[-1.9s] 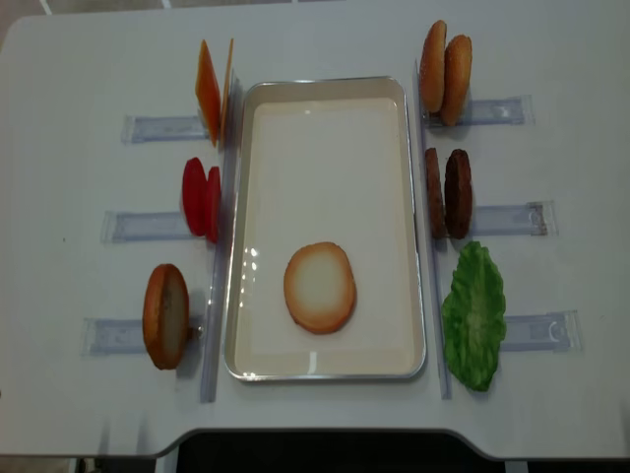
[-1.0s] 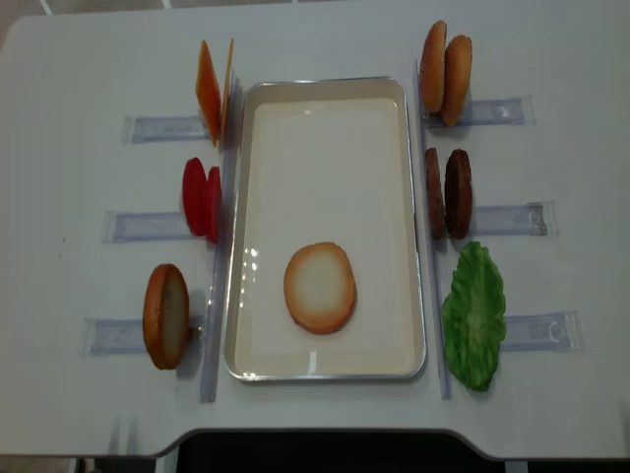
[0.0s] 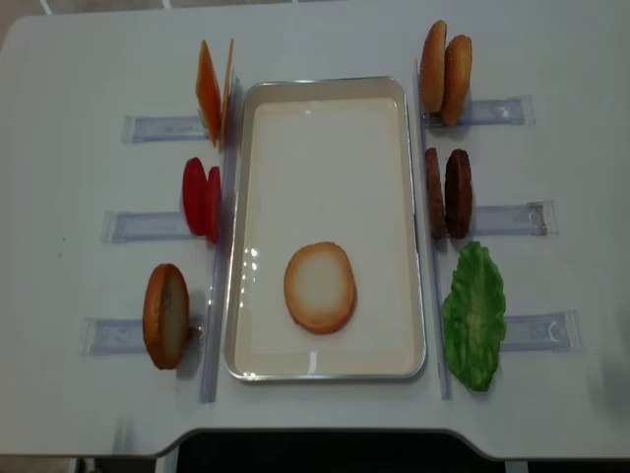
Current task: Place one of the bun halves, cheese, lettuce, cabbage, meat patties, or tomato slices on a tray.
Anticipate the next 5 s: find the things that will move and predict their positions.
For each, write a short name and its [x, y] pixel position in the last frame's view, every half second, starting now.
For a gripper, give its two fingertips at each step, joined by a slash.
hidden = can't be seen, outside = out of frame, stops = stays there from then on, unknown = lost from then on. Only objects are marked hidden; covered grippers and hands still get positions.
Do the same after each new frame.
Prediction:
black robot gripper: outside outside [576, 292]/[583, 295] [538, 312]/[545, 315] [503, 319]/[512, 322] [485, 310]/[496, 314] [466, 302]/[479, 306] [455, 292]/[477, 303] [452, 291]/[483, 308] [454, 294]/[486, 309] [467, 296]/[484, 305]

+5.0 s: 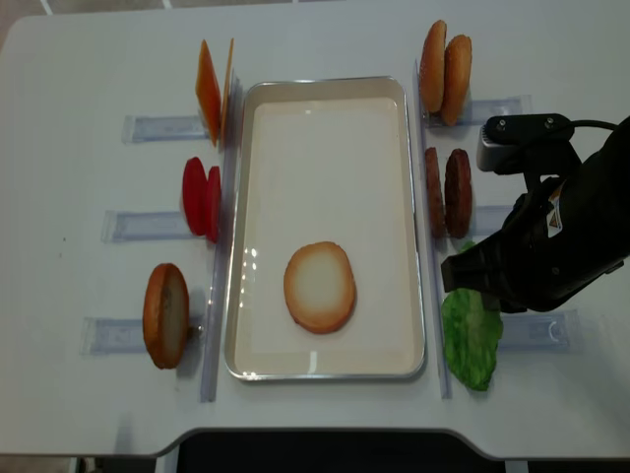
green lettuce leaf: [476, 312] [477, 309] [479, 294] [429, 285] [360, 284] [317, 293] [274, 305] [280, 299] [286, 293] [292, 287] [300, 279]
black robot gripper: [467, 296]/[484, 305] [471, 294]/[484, 299] [475, 279]/[484, 283] [435, 271]/[443, 277] [375, 274]/[381, 281] [325, 282]/[331, 289] [283, 291]/[289, 299] [288, 285]/[293, 293] [292, 280]/[296, 288] [298, 274]/[302, 282] [311, 263]/[315, 271]

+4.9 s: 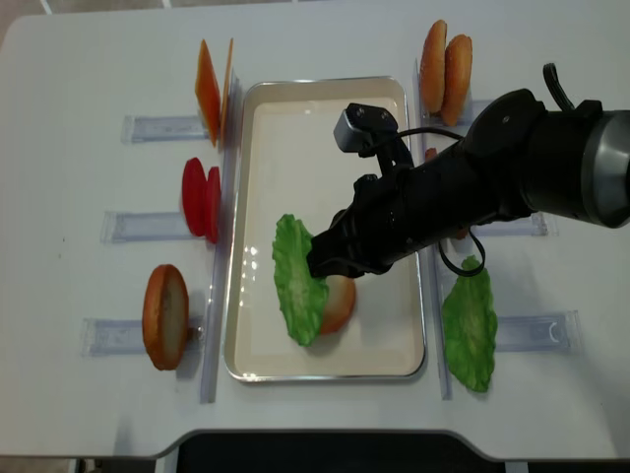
green lettuce leaf: [299, 280] [306, 277] [315, 277] [319, 278] [321, 280] stops
black robot gripper: [309, 264]/[313, 272] [321, 260]/[325, 268] [332, 267]/[337, 275] [334, 267]/[341, 279] [339, 232]/[349, 247] [347, 190]/[359, 206] [458, 152]/[468, 166] [583, 149]/[589, 159] [609, 171]/[615, 189] outside outside

